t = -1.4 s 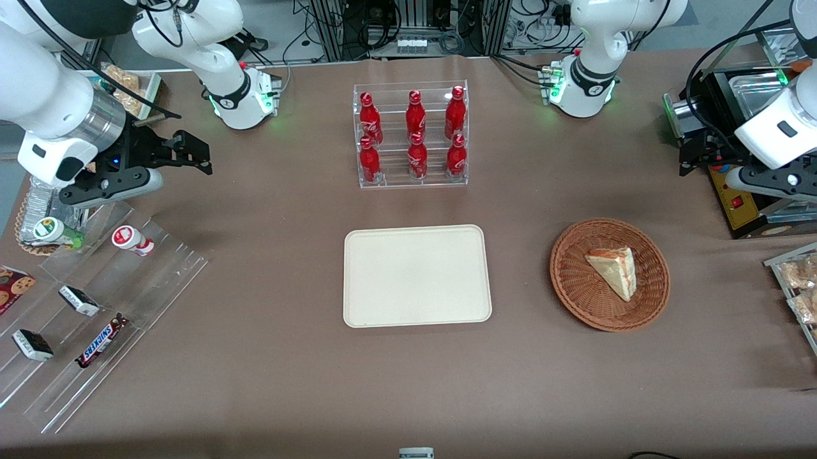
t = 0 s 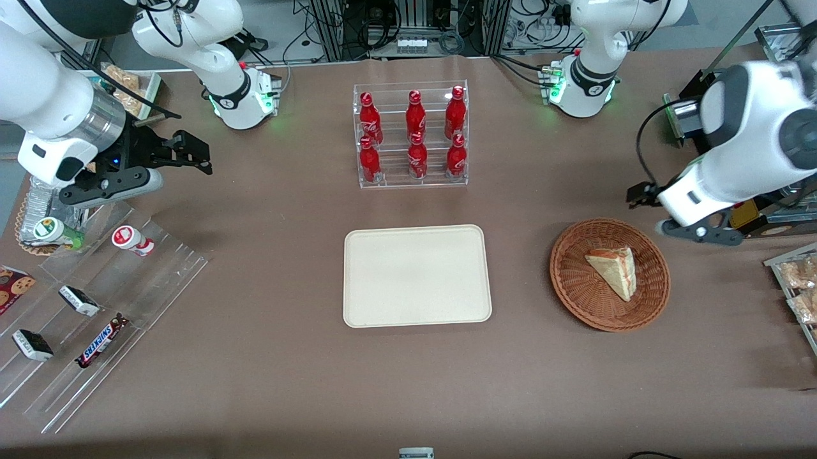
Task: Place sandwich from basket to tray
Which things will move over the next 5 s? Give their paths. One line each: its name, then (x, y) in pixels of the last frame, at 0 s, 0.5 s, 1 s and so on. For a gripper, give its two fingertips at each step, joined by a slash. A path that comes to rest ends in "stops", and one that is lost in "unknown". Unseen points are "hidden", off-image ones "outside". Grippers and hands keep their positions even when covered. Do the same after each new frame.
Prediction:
triangular sandwich: (615, 270) (615, 270) (615, 270) (615, 273) (596, 277) (533, 276) (463, 275) (441, 275) (419, 274) stops
gripper: (633, 205)/(677, 212) (607, 235)/(645, 237) (606, 262)/(633, 243) (608, 268)/(620, 254) (610, 270)/(615, 266) (526, 265)/(531, 262) (450, 258)/(455, 256) (414, 257)/(419, 255) (402, 262)/(423, 257) (411, 249)/(450, 238) (494, 262)/(534, 247)

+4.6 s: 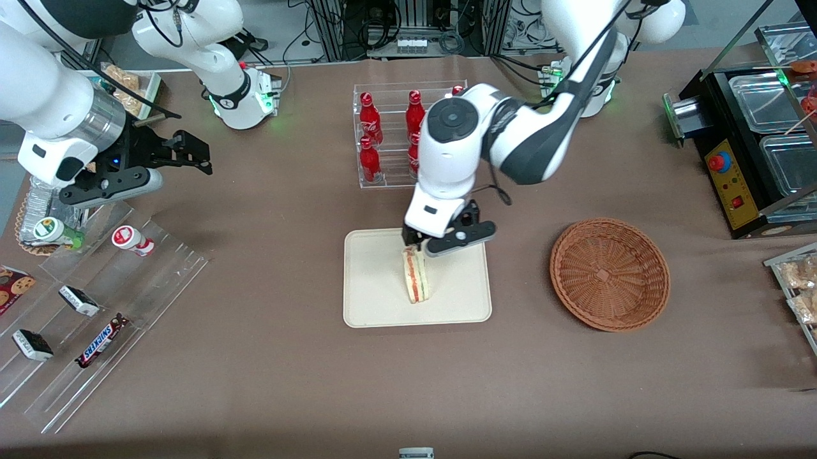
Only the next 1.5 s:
gripper: (421, 249)/(460, 236) (514, 261)/(555, 247) (617, 230)/(663, 223) (689, 188)/(740, 185)

